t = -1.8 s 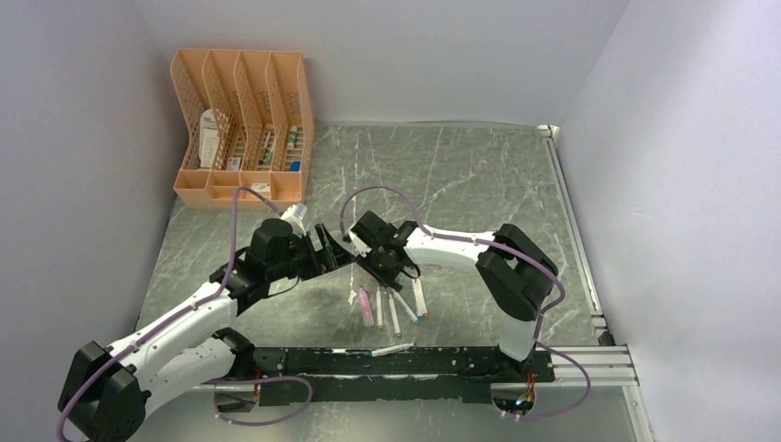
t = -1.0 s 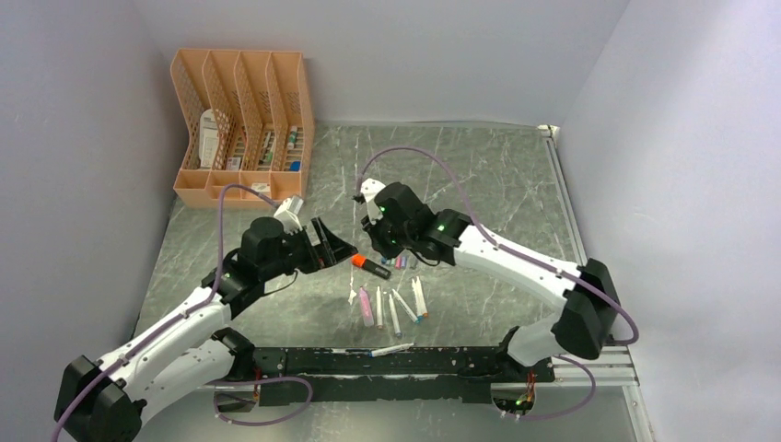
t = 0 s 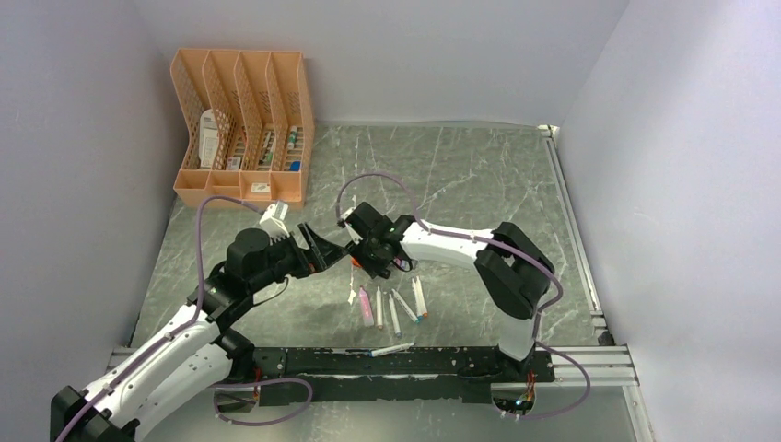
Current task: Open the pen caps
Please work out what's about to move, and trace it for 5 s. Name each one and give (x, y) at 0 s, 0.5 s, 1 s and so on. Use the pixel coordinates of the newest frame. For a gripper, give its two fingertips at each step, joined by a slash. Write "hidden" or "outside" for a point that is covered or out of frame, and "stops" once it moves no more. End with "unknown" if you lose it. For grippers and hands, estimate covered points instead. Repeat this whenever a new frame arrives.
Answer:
black highlighter body with orange tip: (372, 267) (372, 267) (372, 258) (370, 247) (367, 246) (367, 250) (370, 251) (372, 252) (365, 255) (352, 258) (346, 263)
orange highlighter cap: (358, 260) (358, 260) (360, 249) (359, 237) (357, 235) (356, 239) (358, 242) hidden hidden hidden hidden
robot's left gripper: (325, 255)/(345, 249) (323, 257)/(344, 250) (321, 254)/(342, 246) (319, 262)/(337, 247) (336, 248)/(349, 231) (352, 238)/(362, 222) (365, 236)/(367, 235) (376, 231)/(378, 230) (368, 234)/(371, 234) (356, 238)/(359, 238) (351, 239)/(353, 240)
robot's right gripper: (369, 271)/(379, 261) (369, 272)/(374, 267) (367, 270)/(373, 265) (369, 252)/(375, 248) (365, 254)/(370, 250) (363, 256)/(368, 252) (363, 254)/(369, 250) (375, 248)/(384, 242) (383, 272)/(392, 267) (384, 342)/(398, 338) (390, 344)/(407, 345)

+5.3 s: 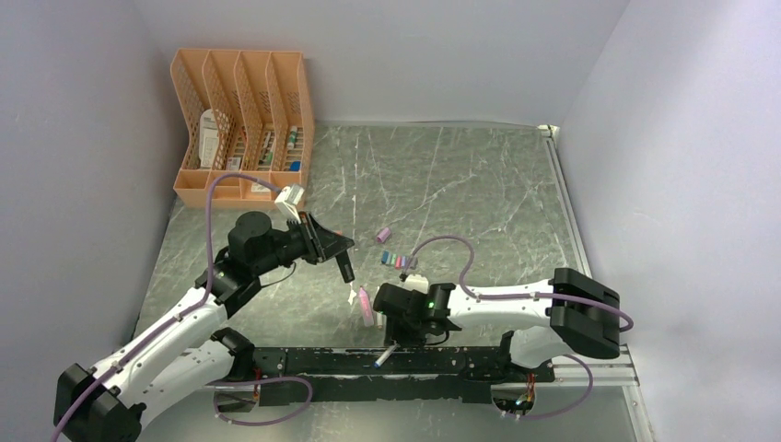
black highlighter body with orange tip: (344, 264) (343, 265) (343, 265) (345, 264) (353, 260) (359, 258) (365, 261) (375, 269) (377, 272) (373, 269) (373, 264)
white pen with light blue end: (390, 350) (388, 332) (388, 318) stops
robot's left gripper: (349, 240)/(351, 240) (348, 242)/(351, 242) (349, 242)/(351, 242) (349, 242)/(352, 242) (358, 238)/(360, 238) (366, 236)/(366, 235) (373, 241)/(373, 241) (374, 239)/(371, 241) (374, 233)/(374, 235) stops
robot's right gripper: (386, 342)/(400, 344) (391, 340)/(395, 341) (405, 299)/(408, 299) (400, 297)/(404, 297) (384, 285)/(400, 282) (372, 259)/(385, 256) (358, 257)/(364, 255) (363, 264)/(364, 264) (370, 268)/(371, 268) (364, 262)/(365, 262) (365, 259)/(366, 258)

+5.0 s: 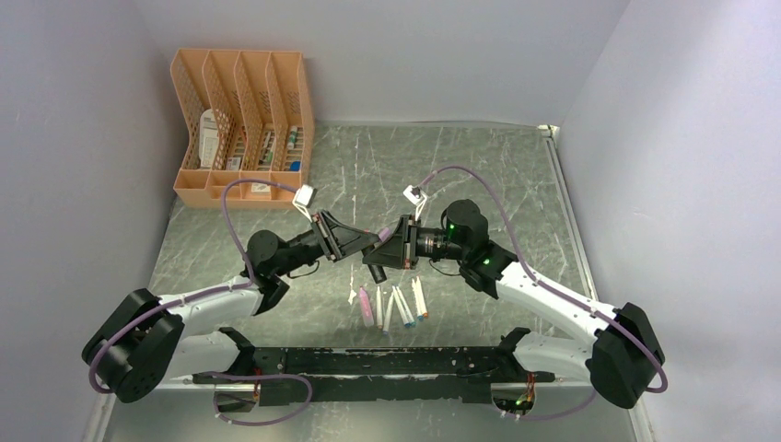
black highlighter body with orange tip: (373, 264) (377, 263) (383, 287) (382, 311) (379, 297) (386, 291) (394, 285) (389, 287) (365, 302) (356, 304) (348, 309)
robot's left gripper: (378, 237)/(378, 238) (382, 236)/(382, 236) (351, 141)/(351, 140) (349, 177)/(349, 177) (340, 216)/(342, 216) (344, 220)/(346, 219) (347, 217)/(349, 216) (346, 217)/(348, 215) (340, 220)/(342, 220) (337, 224)/(339, 224) (337, 226)/(339, 225)
robot's right gripper: (365, 258)/(366, 258) (367, 258)/(368, 258) (379, 321)/(380, 320) (371, 307)/(373, 306) (374, 291)/(376, 290) (382, 286)/(385, 285) (393, 278)/(395, 278) (391, 282)/(393, 282) (359, 299)/(362, 299) (350, 305)/(356, 303) (347, 301)/(358, 298)

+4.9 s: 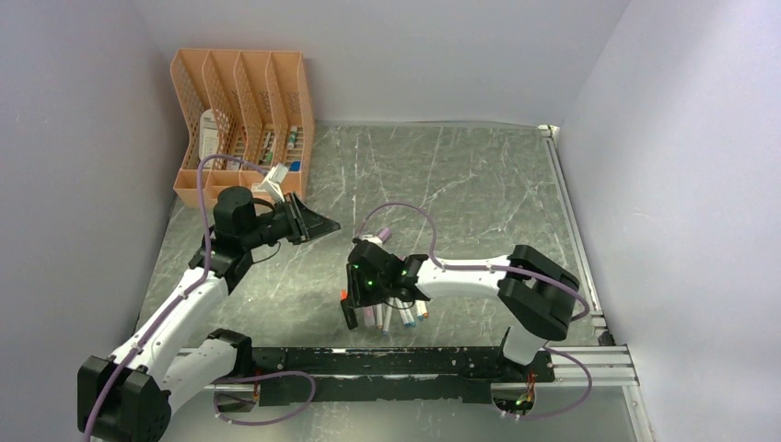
robot's left gripper: (337, 226)/(339, 225) (344, 243)/(347, 242) (361, 250)/(364, 249) (367, 250)/(371, 249) (368, 244)/(372, 243) (367, 243)/(372, 242) (364, 241)/(371, 240) (350, 238)/(375, 233) (323, 214)/(353, 211) (297, 231)/(329, 229) (293, 231)/(325, 231)
robot's right gripper: (347, 303)/(357, 301) (368, 263)/(395, 260) (398, 276)/(424, 274) (401, 281)/(428, 279) (401, 281)/(428, 278) (403, 277)/(429, 275) (403, 278)/(429, 276) (404, 276)/(429, 274) (407, 279)/(433, 277) (409, 277)/(442, 277) (418, 226)/(454, 224)

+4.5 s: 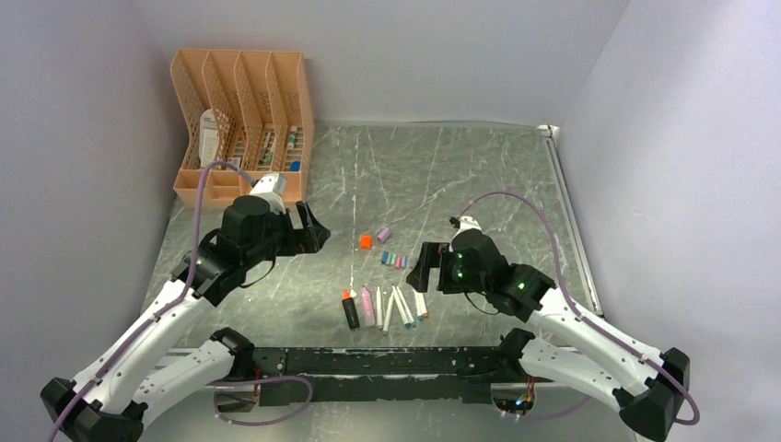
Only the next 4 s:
robot's left gripper: (297, 233)/(328, 231) (294, 230)/(325, 231) (295, 235)/(326, 238) (305, 245)/(334, 249) (285, 225)/(318, 226) (252, 229)/(285, 231) (238, 217)/(270, 215) (243, 212)/(275, 212) (243, 212)/(275, 212)
robot's right gripper: (408, 277)/(441, 277) (430, 214)/(466, 215) (498, 210)/(531, 223) (501, 219)/(533, 232) (492, 215)/(526, 225) stops

